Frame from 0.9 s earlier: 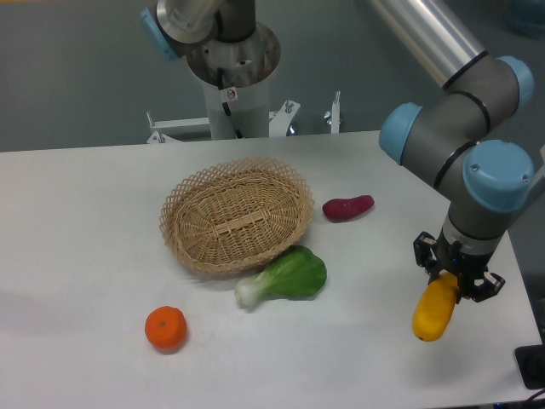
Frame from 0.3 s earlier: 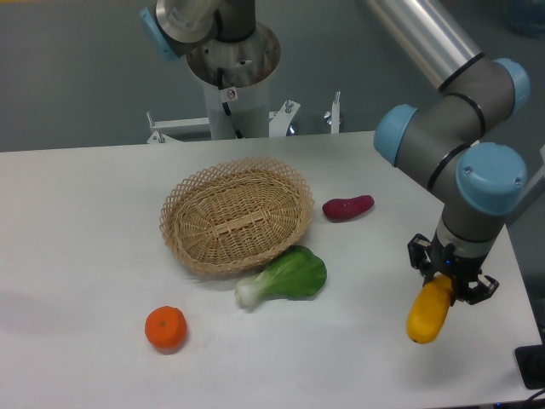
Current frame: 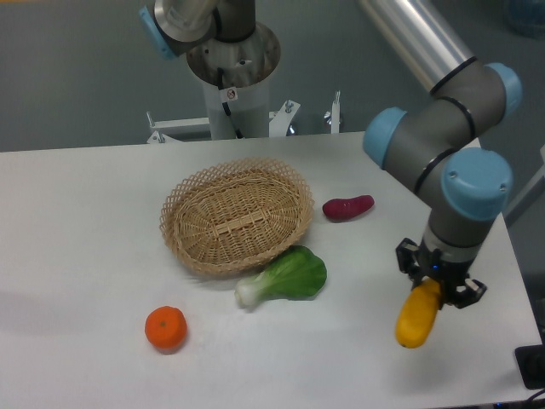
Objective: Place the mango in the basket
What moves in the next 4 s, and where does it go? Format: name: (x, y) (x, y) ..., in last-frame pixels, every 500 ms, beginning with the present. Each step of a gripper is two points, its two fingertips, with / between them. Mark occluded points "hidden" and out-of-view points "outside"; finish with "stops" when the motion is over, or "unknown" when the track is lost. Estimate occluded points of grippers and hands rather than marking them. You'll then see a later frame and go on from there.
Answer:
yellow mango: (419, 314) (345, 298) (272, 258) (230, 226) (222, 220) stops
gripper: (441, 303)/(422, 290) (368, 290)/(352, 277) (289, 251)/(277, 238) (255, 217)/(245, 204) (239, 209)/(229, 190) (247, 217)/(228, 183) (305, 234)/(276, 202) (392, 271)/(353, 241) (468, 279)/(422, 247)

